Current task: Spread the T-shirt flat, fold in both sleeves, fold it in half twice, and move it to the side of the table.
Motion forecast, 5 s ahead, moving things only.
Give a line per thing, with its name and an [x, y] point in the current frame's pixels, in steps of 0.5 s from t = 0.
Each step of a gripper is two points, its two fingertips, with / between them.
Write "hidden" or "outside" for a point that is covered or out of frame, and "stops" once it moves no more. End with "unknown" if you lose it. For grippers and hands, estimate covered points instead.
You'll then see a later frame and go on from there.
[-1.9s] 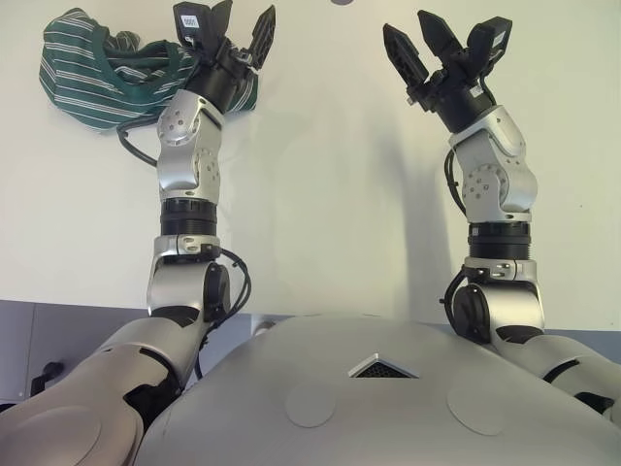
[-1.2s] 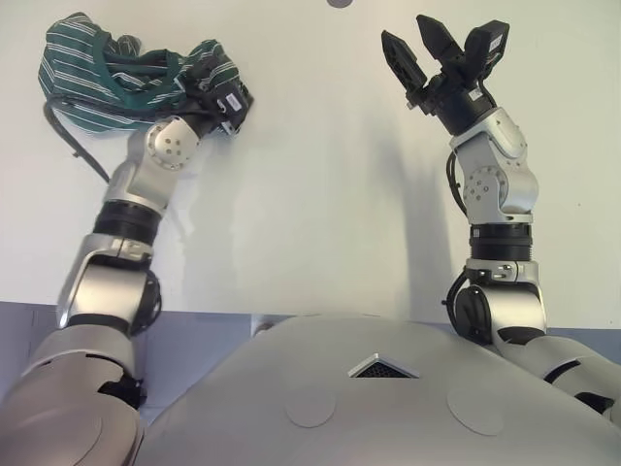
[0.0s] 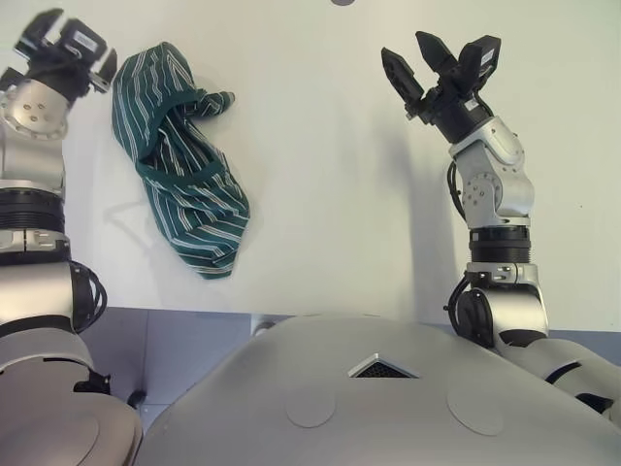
green striped T-shirt: [178, 160] [269, 144] [269, 144] [269, 144] [270, 142] [271, 140] [273, 137] [277, 128] [298, 81] [330, 15] [325, 8]
left gripper: [61, 10]/[114, 49] [272, 12]/[319, 41] outside [256, 202]/[253, 257] [254, 202]/[253, 239] [252, 203]/[252, 220] [250, 193]/[250, 199] [228, 137]/[230, 145] outside outside outside
right gripper: [382, 48]/[416, 31] [379, 60]/[413, 39] [357, 98]/[383, 51] [333, 110]/[346, 60] [335, 100]/[344, 68] [337, 91]/[341, 76] [344, 82]/[346, 77] [376, 59]/[377, 54] outside outside outside

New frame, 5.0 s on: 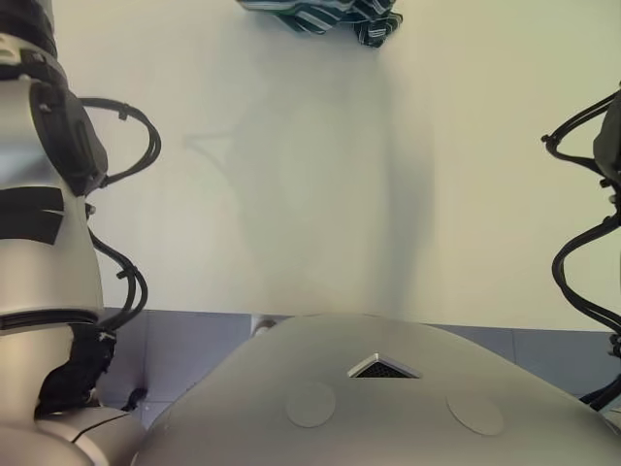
green striped T-shirt: [325, 8] [318, 131] [320, 129] [321, 127] [325, 129] [333, 135] [341, 141] [337, 138] [327, 134] [327, 134] [341, 138]
left gripper: outside [264, 225]/[264, 231] [243, 197]/[246, 211] [223, 169]/[228, 191] [220, 151]/[227, 178] [243, 149]/[250, 175] [267, 146]/[273, 173] [260, 126]/[270, 157] [228, 50]/[244, 82] [294, 155]/[297, 183] [254, 186]/[253, 214]
right gripper: outside [390, 204]/[390, 197] [406, 180]/[409, 168] [423, 157]/[427, 140] [424, 157]/[428, 137] [401, 193]/[403, 173] [378, 228]/[377, 209] [378, 211]/[386, 180] [335, 83]/[345, 60] [389, 39]/[403, 24] [422, 58]/[432, 46]

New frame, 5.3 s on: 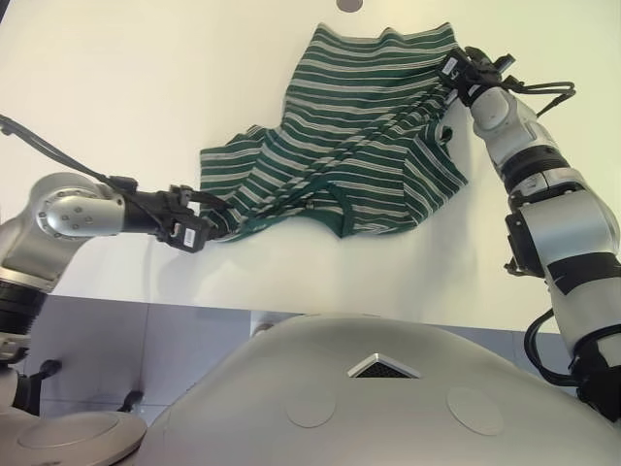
green striped T-shirt: [349, 140] [393, 111] [359, 113] [353, 98] [361, 133] [361, 133] [361, 133] [364, 141] [369, 155] [364, 155] [359, 156]
left gripper: [230, 205]/[226, 233] [299, 91]/[308, 125] [252, 74]/[266, 101] [222, 93]/[239, 123] [231, 158]/[239, 188] [267, 198]/[269, 227] [272, 118]/[283, 145] [265, 17]/[289, 40] [284, 19]/[304, 39] [292, 39]/[306, 61] outside
right gripper: [441, 69]/[449, 59] [462, 74]/[472, 60] [399, 185]/[405, 158] [452, 155]/[461, 136] [454, 216]/[457, 193] [444, 234]/[446, 213] [419, 162]/[426, 140] [395, 101]/[406, 78] [370, 116]/[377, 93] [331, 101]/[338, 81] [328, 64]/[338, 42]

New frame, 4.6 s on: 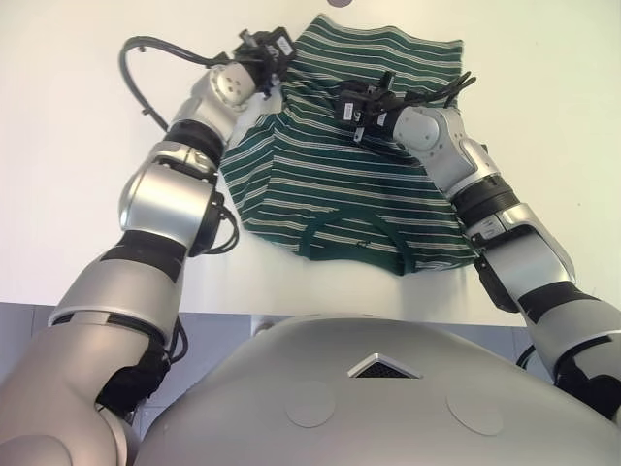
green striped T-shirt: [362, 155] [359, 157] [361, 151] [366, 138] [348, 140] [317, 156] [319, 161] [322, 166] stops
left gripper: [285, 42]/[300, 64] outside outside [230, 30]/[258, 42] [233, 89]/[250, 118] [188, 119]/[205, 150] [163, 127]/[175, 166] [137, 135]/[145, 182] [150, 159]/[155, 194] [173, 186]/[175, 204] [197, 205]/[197, 210]
right gripper: [329, 103]/[336, 84] [328, 54]/[338, 31] [373, 41]/[384, 20] [440, 64]/[450, 50] outside [459, 67]/[480, 42] [467, 98]/[485, 75] [474, 129]/[489, 108] [473, 142]/[487, 122] [469, 150]/[483, 131] [466, 157]/[480, 139]

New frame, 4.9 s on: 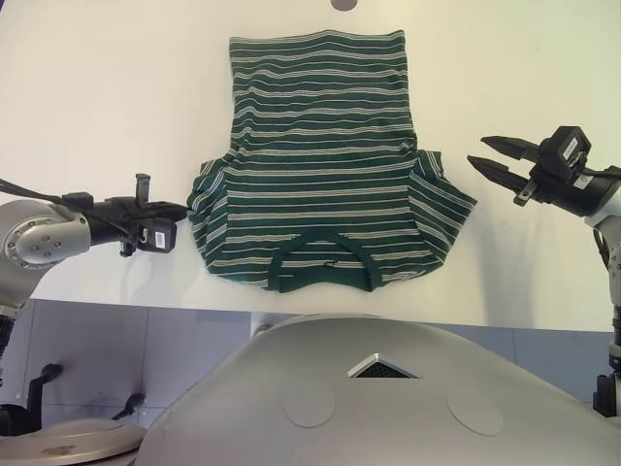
left gripper: [191, 208]/[191, 213] [219, 194]/[219, 200] [241, 173]/[244, 187] [261, 150]/[269, 173] [276, 136]/[286, 164] [279, 141]/[289, 168] [280, 146]/[292, 171] [282, 149]/[295, 173] [285, 152]/[297, 175] [288, 155]/[299, 176] [289, 156]/[301, 177]
right gripper: [467, 156]/[480, 139] [465, 158]/[478, 140] [478, 167]/[491, 150] [495, 177]/[507, 160] [503, 190]/[512, 179] [481, 196]/[488, 189] [481, 189]/[492, 180] [485, 188]/[495, 180] [475, 196]/[481, 189] [465, 203]/[467, 198] [432, 197]/[433, 192]

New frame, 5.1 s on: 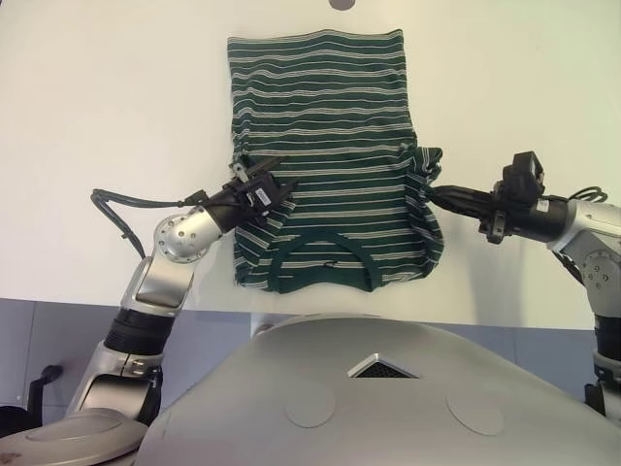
green striped T-shirt: [327, 163] [323, 162] [323, 162] [323, 162] [323, 162] [323, 163] [320, 166] [317, 159] [317, 133] [312, 110] [304, 96]
left gripper: [289, 156]/[301, 178] [293, 156]/[304, 180] [256, 171]/[263, 198] [233, 209]/[235, 234] [240, 250]/[237, 270] [251, 249]/[247, 264] [250, 260]/[248, 268] [237, 236]/[237, 242] [224, 158]/[224, 163] [235, 95]/[237, 100] [201, 51]/[209, 50]
right gripper: [424, 195]/[425, 190] [377, 216]/[378, 210] [427, 232]/[431, 203] [443, 248]/[449, 206] [422, 260]/[425, 219] [417, 264]/[417, 231] [410, 265]/[410, 249] [417, 235]/[417, 230] [420, 169]/[420, 164] [394, 102]/[395, 96] [405, 32]/[429, 28]

